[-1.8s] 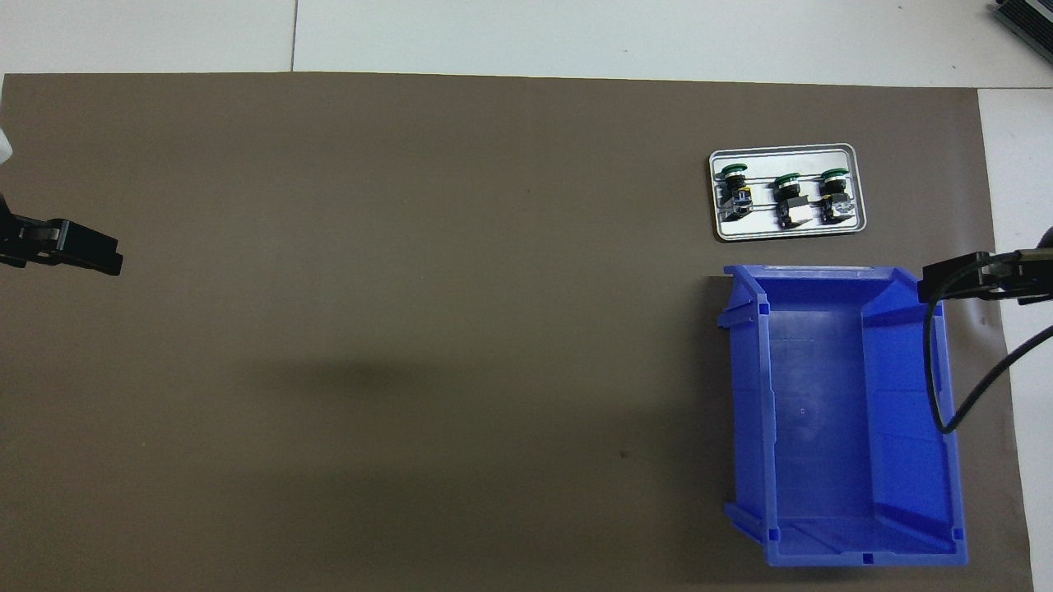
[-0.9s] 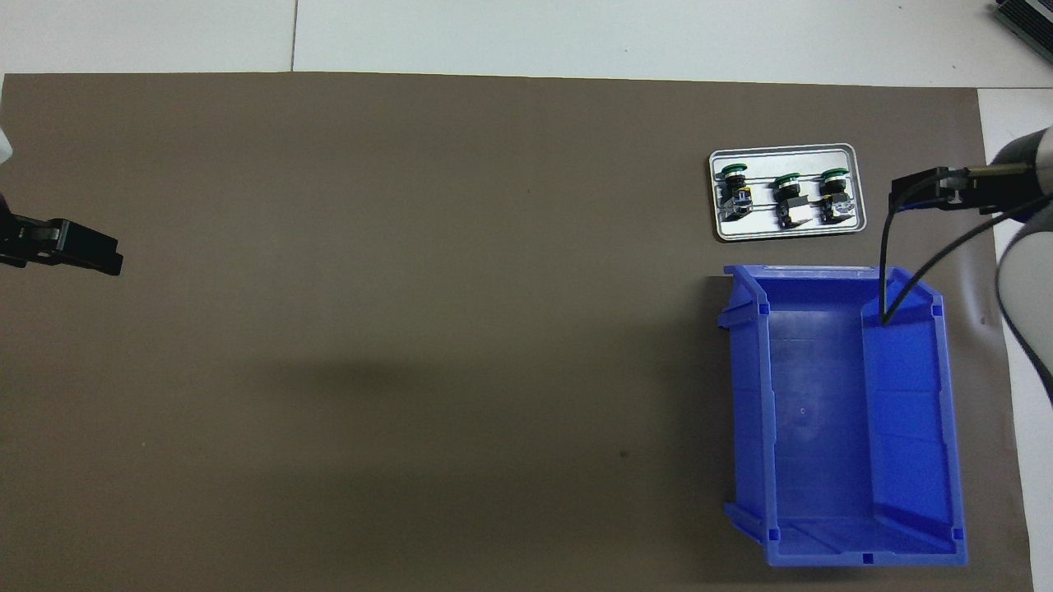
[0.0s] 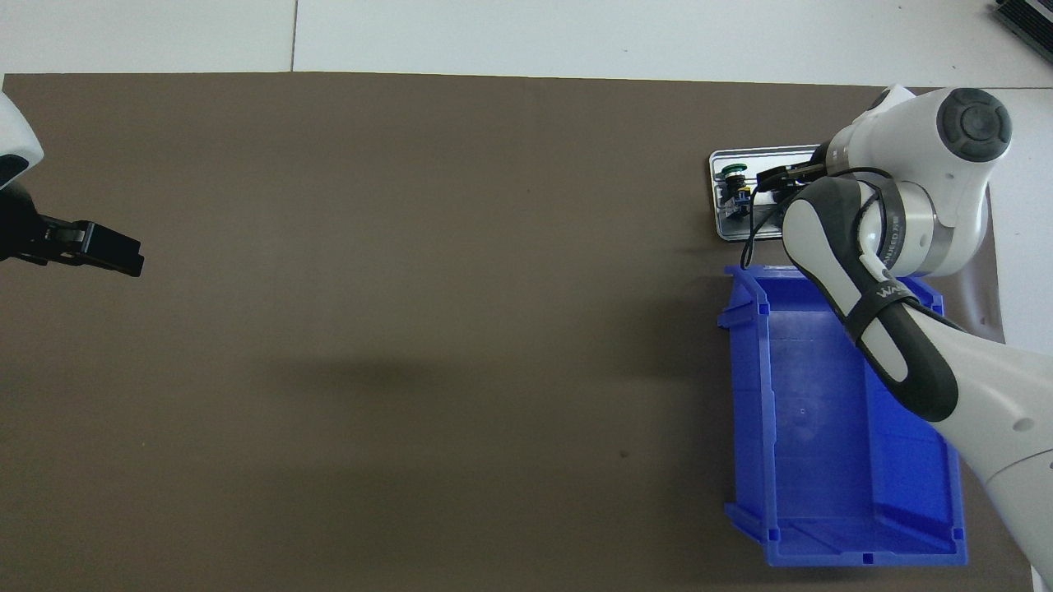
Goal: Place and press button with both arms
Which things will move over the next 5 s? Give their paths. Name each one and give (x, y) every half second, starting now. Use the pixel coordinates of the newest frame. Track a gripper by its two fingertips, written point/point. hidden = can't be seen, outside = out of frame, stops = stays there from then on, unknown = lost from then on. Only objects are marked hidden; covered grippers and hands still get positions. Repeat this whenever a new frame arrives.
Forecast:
green-capped push button: hidden (789, 199) (787, 197) (791, 182) (786, 171) (669, 210) (552, 249) (477, 297) hidden hidden (461, 327)
robot's left gripper: (130, 264)/(41, 254) (143, 245)/(52, 241) (132, 234)/(41, 233) (144, 242)/(55, 240) (146, 241)/(56, 239) (142, 241)/(52, 240) (150, 219)/(61, 217) (180, 213)/(92, 207) (209, 210)/(127, 201) (291, 229)/(222, 201) (365, 282)/(323, 226)
robot's right gripper: (823, 177)/(766, 184) (820, 196)/(778, 203) (807, 191)/(771, 196) (801, 191)/(778, 194) (804, 153)/(779, 150) (682, 172)/(664, 150) (535, 263)/(531, 236) (466, 326)/(465, 302) (463, 354)/(459, 309) (572, 301)/(543, 239) (781, 255)/(720, 210)

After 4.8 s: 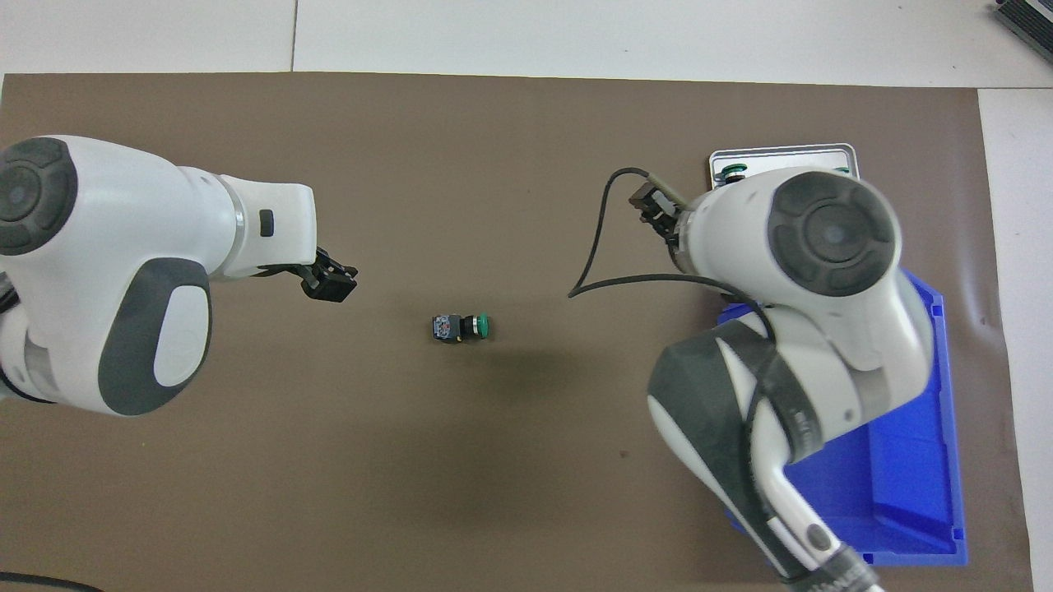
robot's left gripper: (346, 268)/(294, 219) (403, 306)/(377, 241) (433, 322)/(416, 256) (473, 345)/(454, 284) (484, 348)/(468, 291) (491, 349)/(476, 293) (490, 355)/(476, 301) (489, 359)/(475, 305) (490, 358)/(477, 305) (488, 360)/(477, 308) (487, 348)/(480, 314)
robot's right gripper: (700, 270)/(650, 216) (899, 242)/(823, 213) (996, 272)/(905, 246) (983, 292)/(893, 269) (991, 284)/(899, 277) (992, 284)/(900, 277) (999, 285)/(908, 277) (1012, 287)/(921, 276) stops

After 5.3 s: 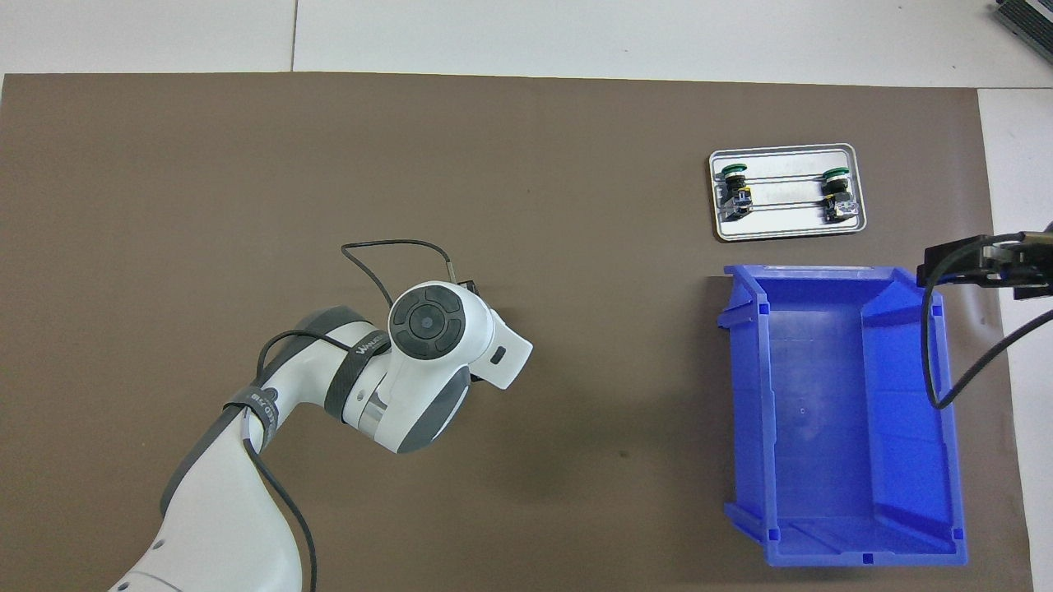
green-capped push button: hidden hidden hidden hidden (443, 204) (444, 191) (440, 194) (439, 212) (438, 235) (441, 260) (448, 285)
robot's left gripper: (486, 343)/(481, 316) (485, 340)/(480, 316) (476, 326)/(470, 302) (485, 276)/(474, 254) (457, 217)/(443, 196) (461, 200)/(446, 180) (455, 202)/(441, 183) (457, 219)/(443, 201) (454, 236)/(440, 216) (458, 266)/(445, 246) (468, 294)/(456, 272)

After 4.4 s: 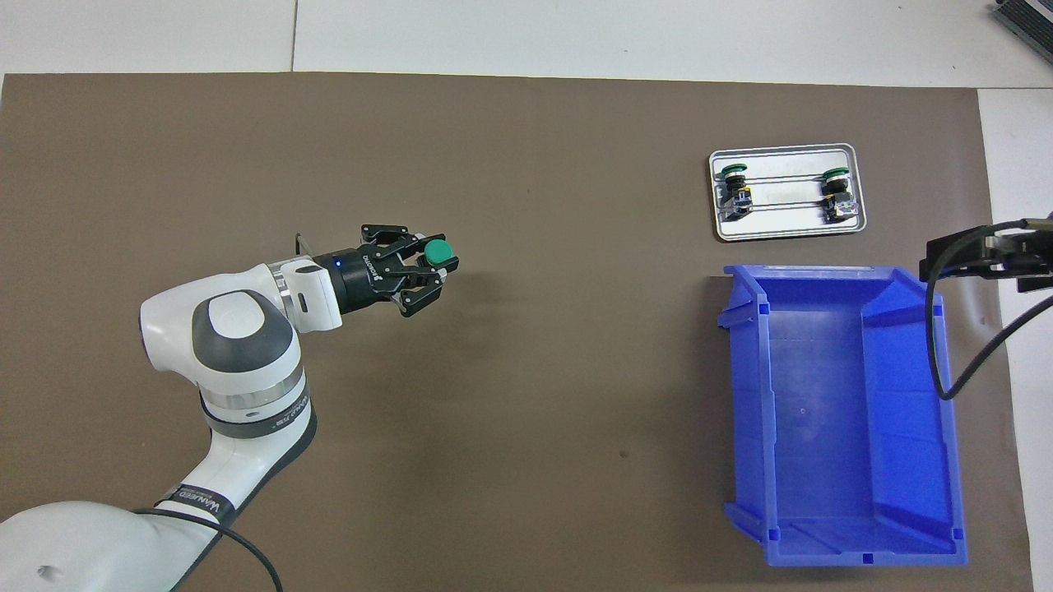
green-capped push button: (439, 253) (447, 279) (453, 302) (457, 317) (461, 333) (464, 343) (470, 356) (468, 357) stops
robot's left gripper: (456, 258)/(442, 238) (466, 287)/(453, 265) (472, 310)/(461, 288) (474, 326)/(463, 303) (476, 340)/(465, 317) (480, 348)/(470, 325) (486, 362)/(477, 338) (483, 363)/(475, 338) (481, 361)/(472, 334) (476, 360)/(464, 326) (475, 352)/(462, 318)

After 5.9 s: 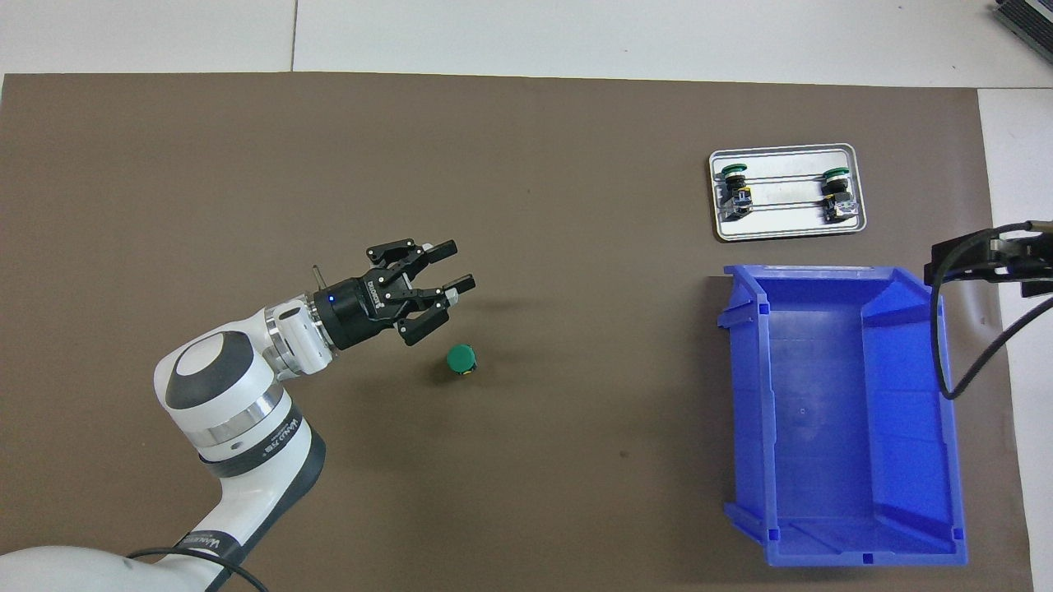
robot's left gripper: (470, 279)/(453, 246) (496, 211)/(468, 186) (507, 178)/(478, 158) (475, 194)/(442, 177) (456, 248)/(414, 240) (471, 316)/(448, 315) (452, 333)/(451, 333) (451, 335)/(450, 334) (458, 337)/(457, 337) stops

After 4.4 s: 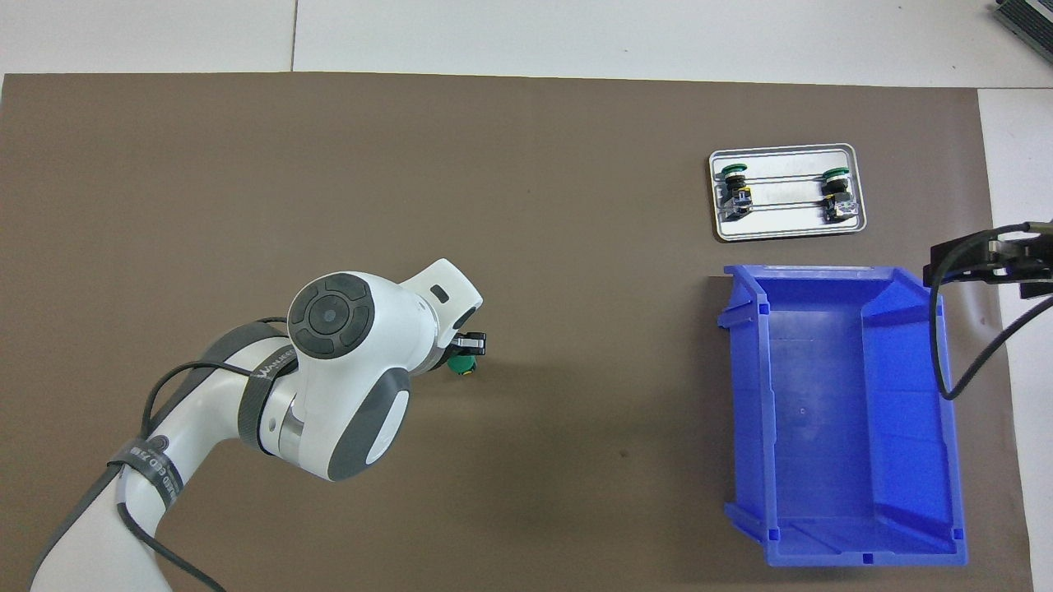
robot's left gripper: (455, 343)/(455, 343) (456, 341)/(455, 341) (458, 338)/(456, 338) (411, 272)/(400, 273) (240, 234)/(224, 234) (153, 219)/(97, 220) (121, 237)/(50, 238) (103, 232)/(5, 227) (121, 228)/(28, 224) (135, 237)/(46, 236) (133, 251)/(44, 252)
robot's right gripper: (1023, 287)/(931, 277) (1022, 287)/(931, 277) (1022, 288)/(931, 277) (1023, 288)/(931, 277) (983, 270)/(892, 267) (755, 266)/(673, 256) (557, 297)/(493, 275) (494, 317)/(433, 302) (486, 342)/(428, 331) (491, 355)/(434, 346) (487, 356)/(441, 349)

